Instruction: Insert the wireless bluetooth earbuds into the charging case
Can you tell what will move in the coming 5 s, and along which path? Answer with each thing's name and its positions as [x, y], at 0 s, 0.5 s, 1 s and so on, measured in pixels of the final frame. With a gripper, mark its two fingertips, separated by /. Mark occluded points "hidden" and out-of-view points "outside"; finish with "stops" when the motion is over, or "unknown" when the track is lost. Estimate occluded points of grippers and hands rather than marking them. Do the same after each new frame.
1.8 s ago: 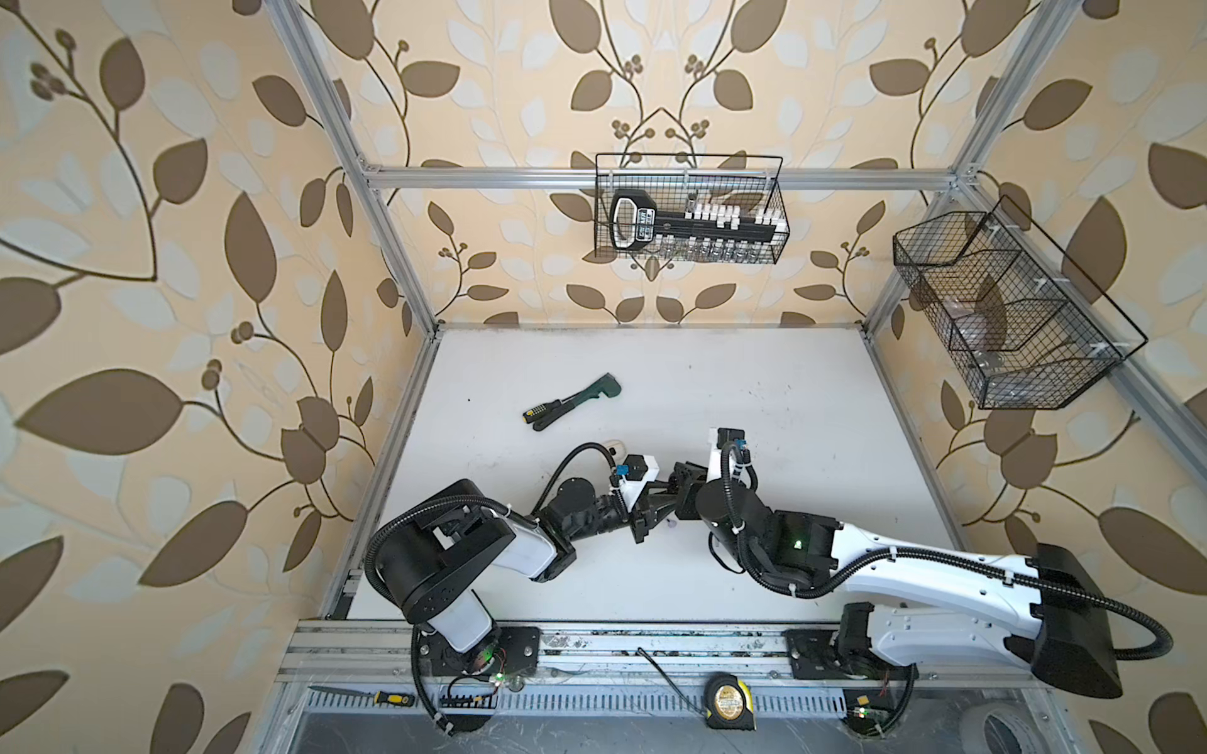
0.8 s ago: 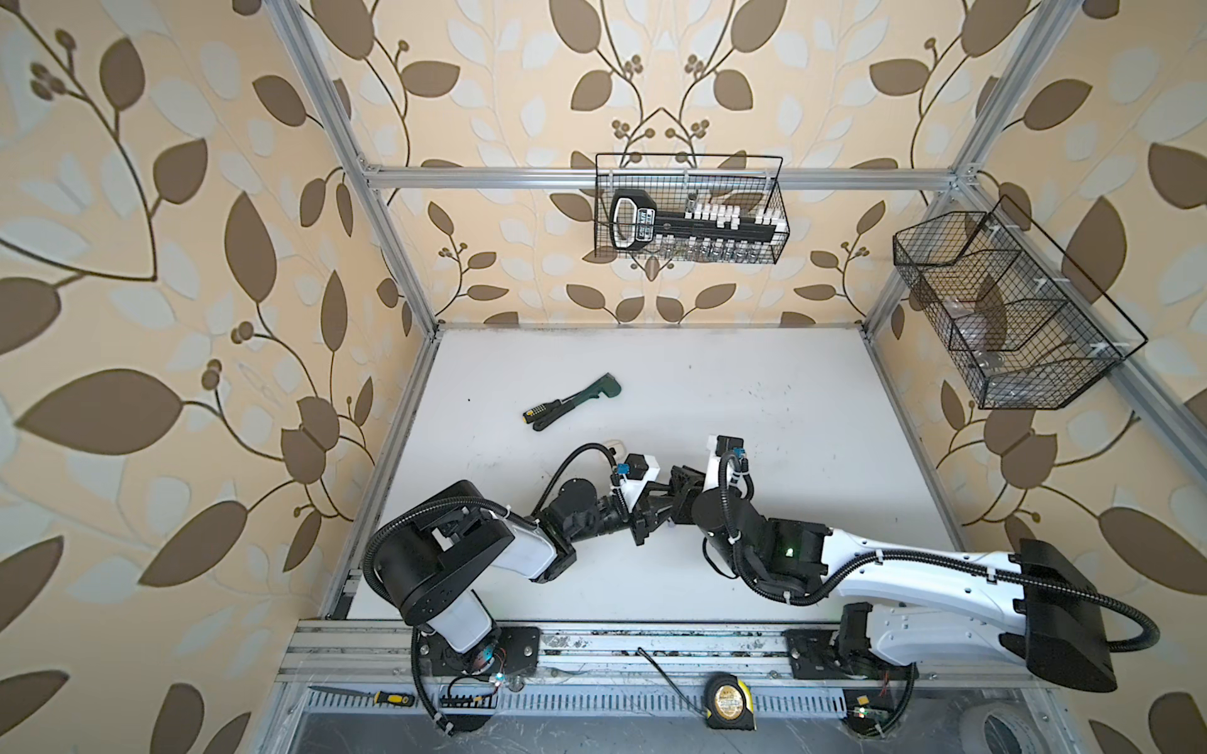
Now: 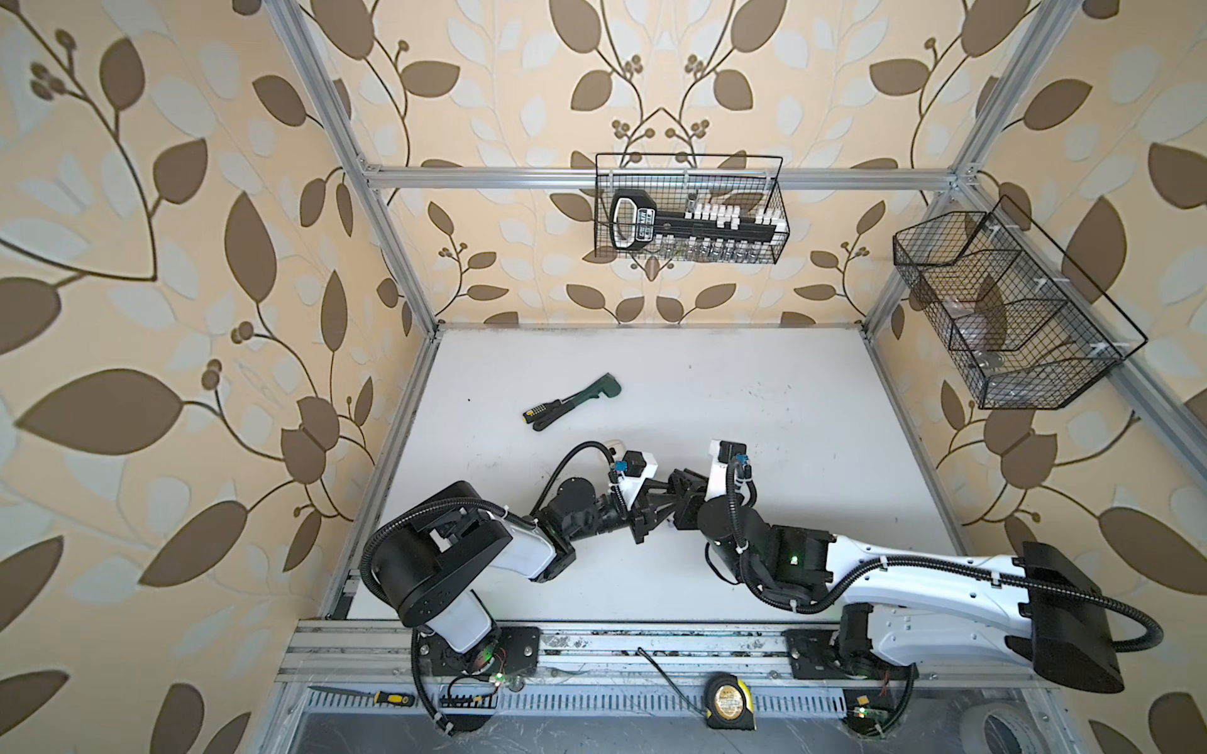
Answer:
robot's right gripper: [676, 473]/[682, 473] [676, 473]/[683, 473] [674, 475]/[681, 475] [671, 480]/[689, 479] [697, 482]/[720, 480] [686, 483]/[708, 471] [681, 492]/[699, 479] [683, 491]/[700, 480] [683, 494]/[699, 484] [693, 498]/[710, 486] [692, 500]/[709, 489]

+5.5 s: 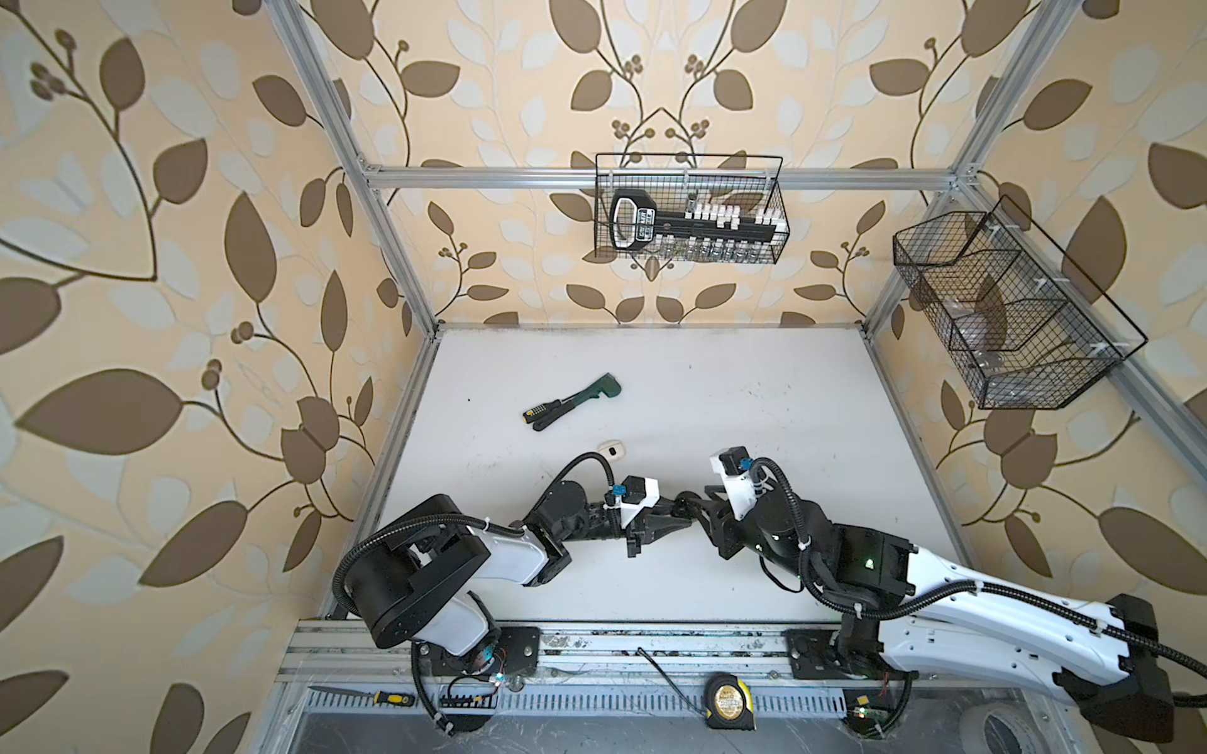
black round charging case: [686, 503] [688, 505] [688, 509] [690, 511] [676, 479] [673, 448] [672, 459] [670, 469] [670, 469] [670, 469] hidden
robot's left gripper: [688, 510]/[690, 521] [689, 512]/[690, 524] [690, 516]/[691, 527] [690, 515]/[691, 526] [679, 483]/[684, 492] [672, 438]/[680, 439] [668, 472]/[675, 472] [669, 471]/[683, 470] [643, 468]/[672, 468] [556, 444]/[601, 432] [527, 505]/[565, 487]
robot's right gripper: [688, 503]/[705, 492] [717, 463]/[734, 459] [690, 484]/[705, 479] [686, 493]/[700, 485] [720, 460]/[741, 455] [727, 436]/[748, 437] [730, 437]/[752, 438] [735, 434]/[761, 436] [726, 436]/[768, 435] [673, 468]/[706, 452] [630, 494]/[653, 476]

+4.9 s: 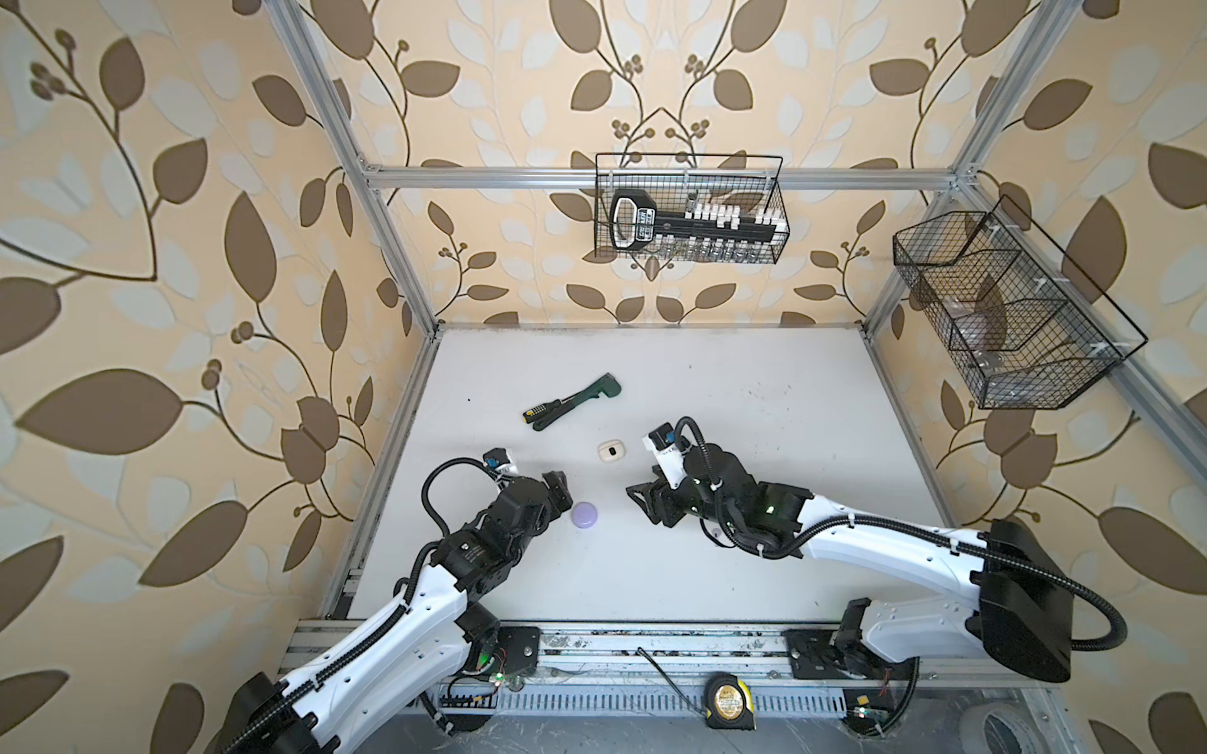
robot's left gripper: [525, 495]/[563, 476] [549, 519]/[582, 506] [565, 519]/[594, 511] [592, 518]/[617, 516] [571, 512]/[615, 507] [504, 505]/[555, 493] [504, 509]/[556, 500] [504, 508]/[555, 498] [504, 508]/[555, 498] [503, 507]/[554, 497] [526, 498]/[572, 491]
robot's right gripper: [629, 490]/[653, 471] [634, 493]/[657, 477] [636, 493]/[660, 477] [637, 492]/[658, 476] [640, 494]/[661, 471] [622, 512]/[643, 484] [597, 525]/[620, 495] [597, 527]/[618, 498] [599, 520]/[615, 500] [600, 518]/[614, 501] [611, 523]/[624, 501]

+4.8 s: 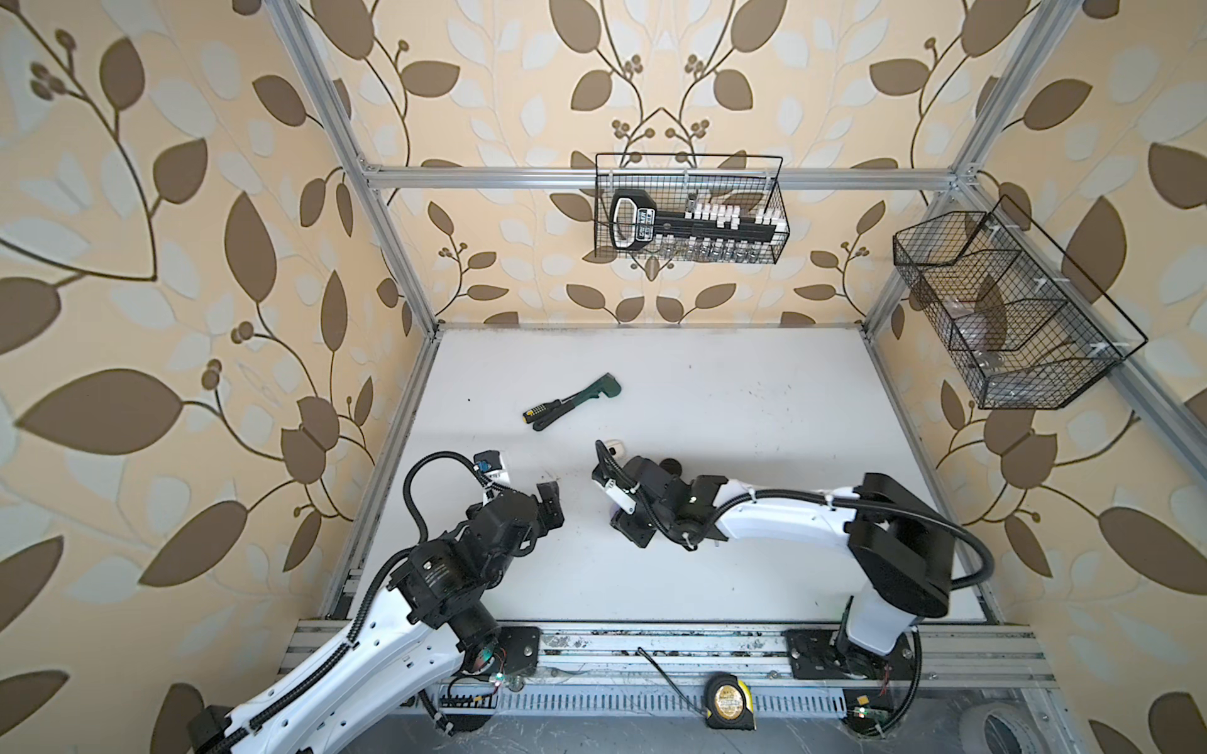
purple round charging case: hidden hidden hidden [628, 522] [628, 522] [629, 522] [631, 519] [636, 502] [641, 484] [649, 506] [653, 513]
robot's left gripper: [506, 500]/[556, 487] [571, 503]/[605, 506] [604, 513]/[626, 524] [612, 513]/[630, 522] [618, 520]/[632, 526] [621, 519]/[633, 525] [629, 522]/[639, 528] [634, 521]/[639, 525] [635, 485]/[642, 492] [649, 504]/[653, 515] [652, 514]/[654, 526]
robot's right gripper: [613, 523]/[626, 504] [616, 533]/[629, 509] [625, 525]/[639, 500] [622, 533]/[636, 508] [623, 531]/[637, 506] [622, 531]/[637, 506] [622, 532]/[637, 507] [624, 536]/[641, 506] [652, 528]/[683, 483] [680, 496]/[704, 467] [664, 518]/[682, 488]

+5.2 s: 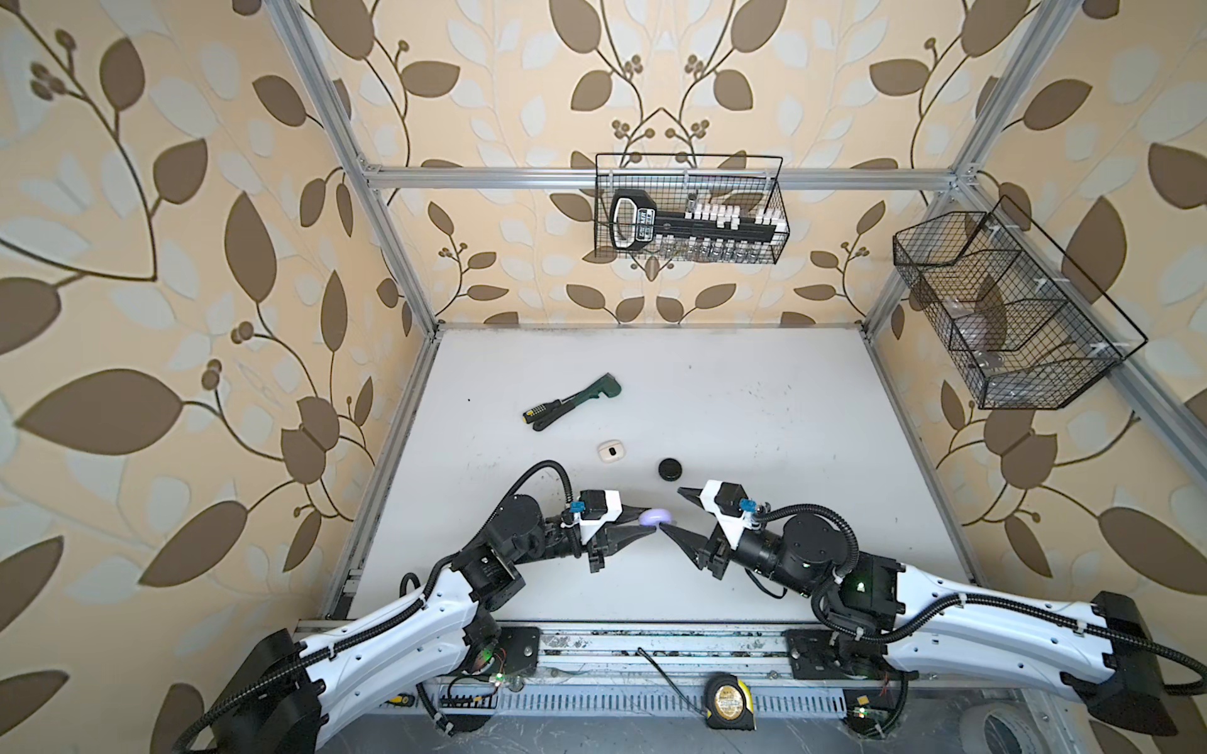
robot's right gripper: [661, 525]/[678, 493] [659, 524]/[675, 495] [663, 508]/[680, 483] [685, 482]/[713, 460] [704, 504]/[733, 496] [706, 532]/[731, 524] [706, 538]/[726, 531] [706, 544]/[724, 537] [705, 540]/[721, 534] [709, 535]/[722, 530] [715, 533]/[727, 530]

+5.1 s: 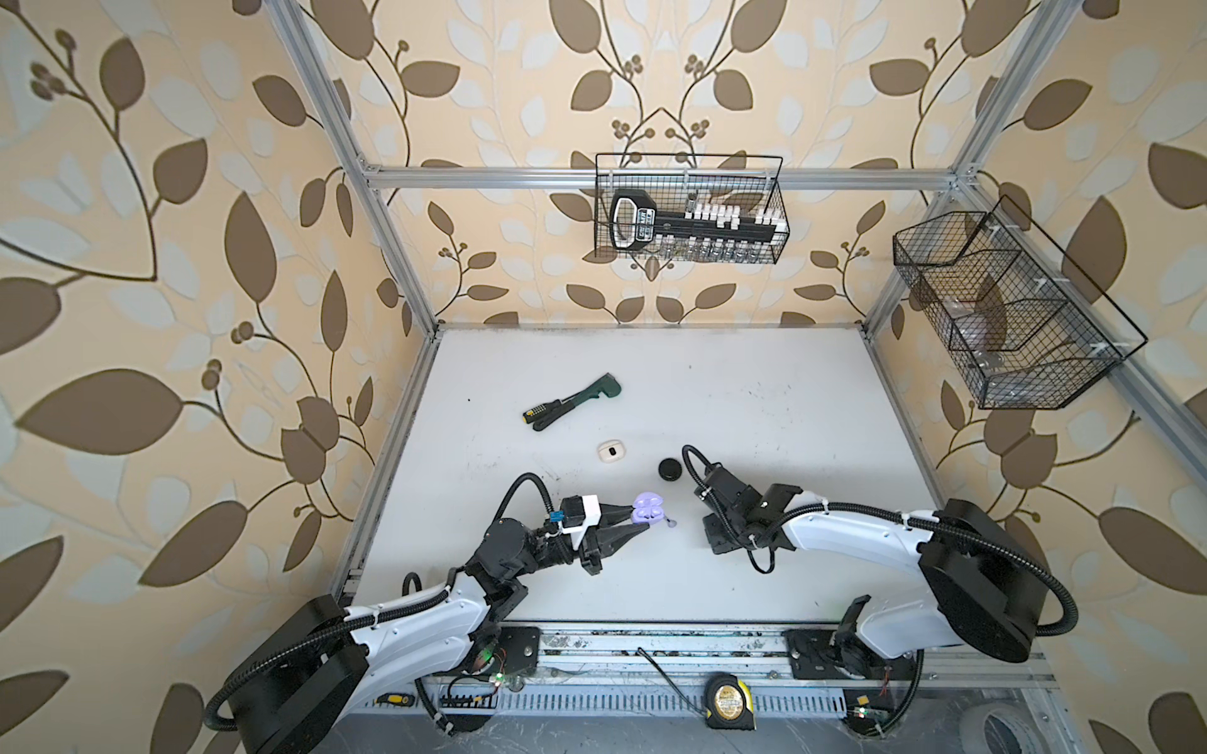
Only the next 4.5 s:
purple round charging case: [647, 509] [650, 509] [654, 509] [667, 506] stops
robot's right gripper: [715, 533]/[727, 530] [718, 532]/[725, 530] [720, 523]/[726, 523] [709, 506]/[714, 506] [703, 500]/[708, 500] [687, 494]/[692, 494] [677, 494]/[682, 495] [675, 497]/[680, 498] [673, 499]/[680, 500] [666, 502]/[682, 504]

